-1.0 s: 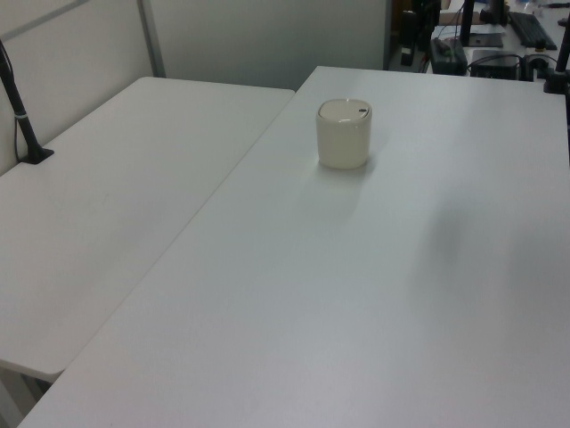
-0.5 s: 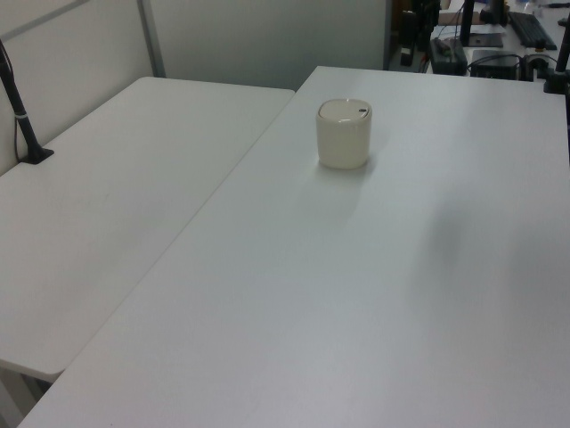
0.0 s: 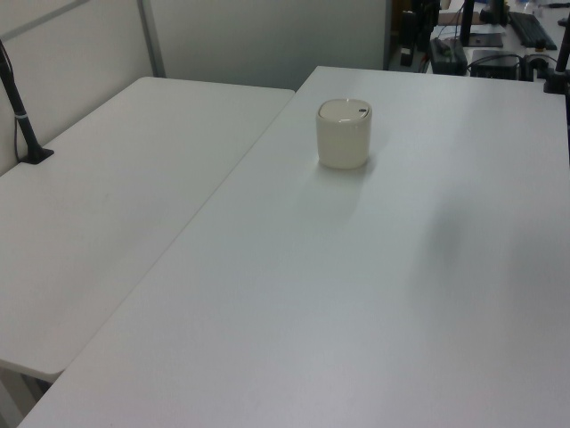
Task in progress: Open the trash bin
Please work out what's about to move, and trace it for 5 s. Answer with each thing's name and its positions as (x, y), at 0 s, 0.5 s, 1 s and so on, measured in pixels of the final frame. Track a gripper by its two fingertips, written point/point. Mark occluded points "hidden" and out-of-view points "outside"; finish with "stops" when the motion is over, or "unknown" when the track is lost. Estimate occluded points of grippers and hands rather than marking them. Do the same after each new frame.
cream trash bin lid: (343, 110) (343, 110) (343, 110) (343, 110) (343, 110) (343, 110) (342, 109) (338, 102) (328, 86) stops
gripper: (422, 52)/(406, 65) (419, 56)/(406, 70) (396, 63)/(387, 72) (377, 63)/(377, 63) (364, 72)/(364, 72) (361, 99)/(360, 99) (360, 108)/(360, 108) (360, 89)/(359, 89) (374, 63)/(374, 63) (402, 63)/(401, 64) (423, 61)/(412, 69)

